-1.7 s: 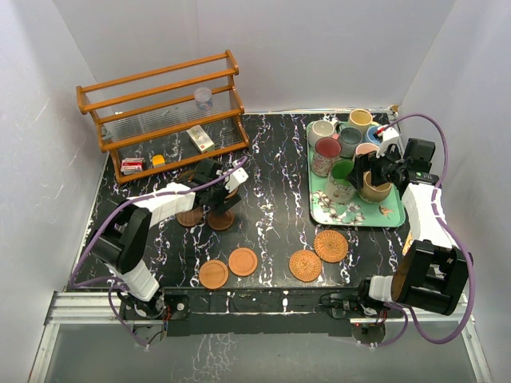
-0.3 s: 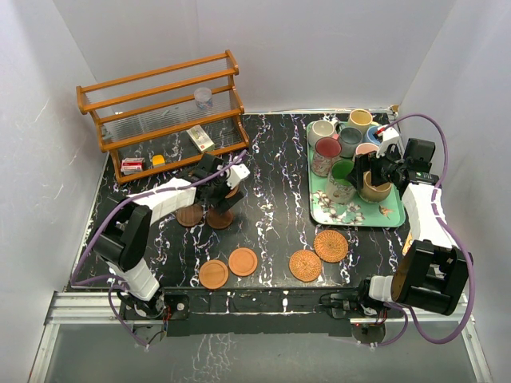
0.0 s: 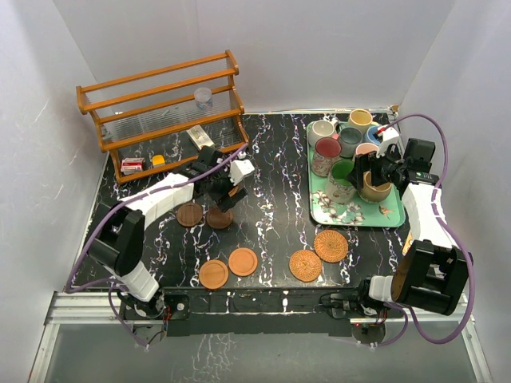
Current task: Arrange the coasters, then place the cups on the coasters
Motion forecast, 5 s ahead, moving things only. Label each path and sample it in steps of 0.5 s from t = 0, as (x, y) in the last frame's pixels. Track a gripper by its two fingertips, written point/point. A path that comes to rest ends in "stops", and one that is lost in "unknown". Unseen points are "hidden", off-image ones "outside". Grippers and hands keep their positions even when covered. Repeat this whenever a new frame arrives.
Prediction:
woven rattan coaster: (305, 266) (306, 265) (308, 265) (298, 260) (284, 253) stops
light wooden coaster: (243, 262) (243, 262) (243, 262) (243, 262) (243, 262) (243, 261) (248, 250) (261, 213) (265, 195) (260, 187) (257, 185)
robot's left gripper: (222, 185)/(235, 206) (284, 212)/(285, 240) (304, 241)/(304, 268) (290, 233)/(291, 260) (257, 221)/(260, 248) (245, 232)/(245, 259) (247, 215)/(250, 242) (253, 179)/(262, 202) (253, 161)/(262, 183) (242, 155)/(253, 177) (241, 156)/(251, 178)

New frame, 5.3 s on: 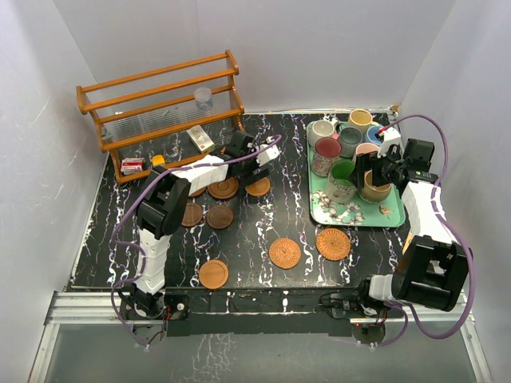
robot's left gripper: (240, 157)/(250, 178) (238, 157)/(249, 179) (232, 157)/(243, 178) (234, 159)/(246, 180) (241, 161)/(252, 182) (246, 164)/(258, 185) (249, 166)/(260, 187) (250, 166)/(261, 187) (250, 166)/(262, 187) stops

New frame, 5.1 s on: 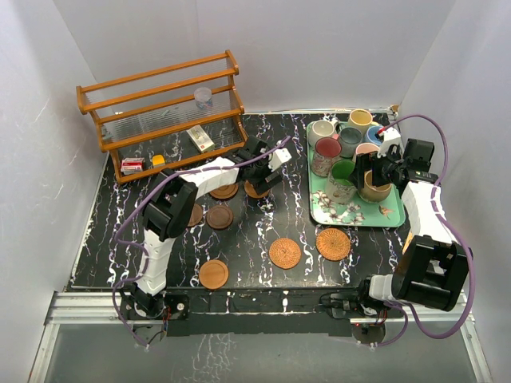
light wooden coaster: (213, 274) (213, 274) (213, 274) (213, 274) (213, 274) (214, 273) (227, 262) (260, 232) (279, 207) (283, 192) (286, 189)
robot's left gripper: (253, 168)/(265, 189) (250, 168)/(263, 188) (250, 169)/(263, 190) (234, 189)/(242, 215) (220, 235)/(220, 262) (221, 243)/(217, 270) (234, 229)/(231, 256) (265, 196)/(267, 221) (276, 169)/(285, 191) (275, 163)/(286, 183) (277, 161)/(289, 181)

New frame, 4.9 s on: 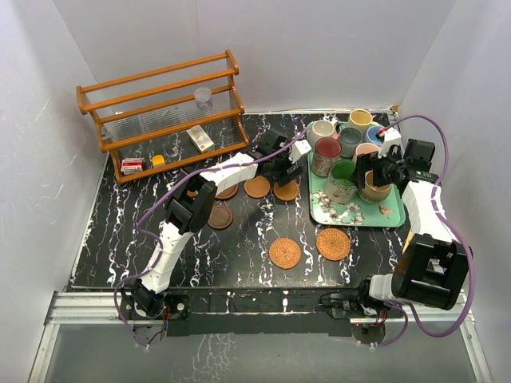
woven rattan coaster: (284, 253) (284, 253) (284, 253) (284, 253) (284, 253) (284, 253) (284, 253) (284, 253) (277, 244) (262, 229) (257, 220)
robot's left gripper: (277, 162)/(289, 181) (275, 161)/(287, 180) (274, 161)/(287, 180) (274, 164)/(287, 182) (283, 195)/(288, 222) (290, 254)/(283, 277) (291, 251)/(286, 270) (289, 246)/(286, 261) (280, 237)/(278, 251) (260, 219)/(261, 232) (256, 212)/(258, 224)

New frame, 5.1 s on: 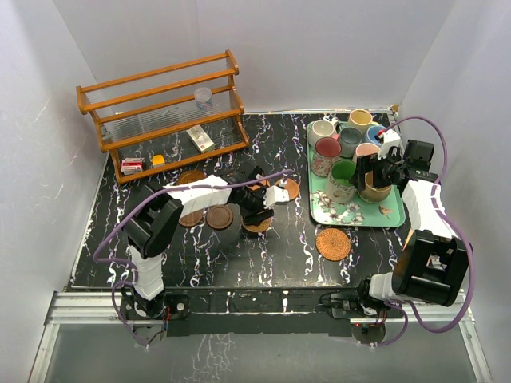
woven rattan coaster: (333, 244) (333, 244) (333, 244) (333, 244) (333, 244) (326, 246) (319, 247) (312, 246) (304, 236) (296, 226) (291, 219)
robot's left gripper: (257, 211)/(258, 224) (258, 209)/(260, 222) (264, 193)/(268, 212) (298, 216)/(296, 239) (328, 239)/(326, 259) (335, 236)/(334, 254) (333, 238)/(333, 255) (303, 238)/(302, 254) (280, 218)/(282, 233) (289, 214)/(292, 228) (288, 213)/(291, 228)

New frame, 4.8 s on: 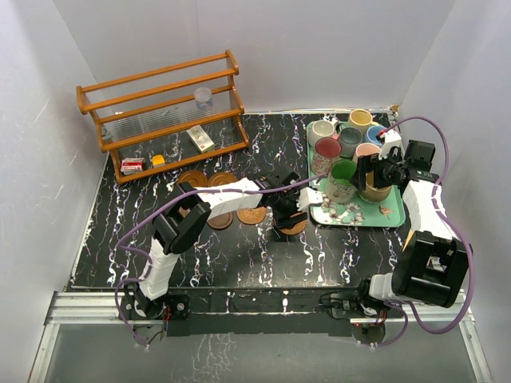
robot's left gripper: (289, 213)/(292, 228) (288, 213)/(291, 227) (289, 204)/(294, 224) (281, 199)/(286, 222) (251, 188)/(259, 208) (245, 194)/(252, 213) (245, 198)/(252, 216) (246, 203)/(253, 221) (245, 203)/(253, 221) (256, 185)/(266, 206) (245, 171)/(259, 195)
robot's right gripper: (351, 180)/(376, 173) (351, 180)/(376, 173) (351, 180)/(375, 174) (351, 180)/(375, 175) (351, 180)/(375, 175) (351, 181)/(375, 175) (351, 181)/(376, 176) (351, 181)/(376, 176) (351, 181)/(376, 176) (357, 172)/(383, 166) (362, 160)/(386, 155)

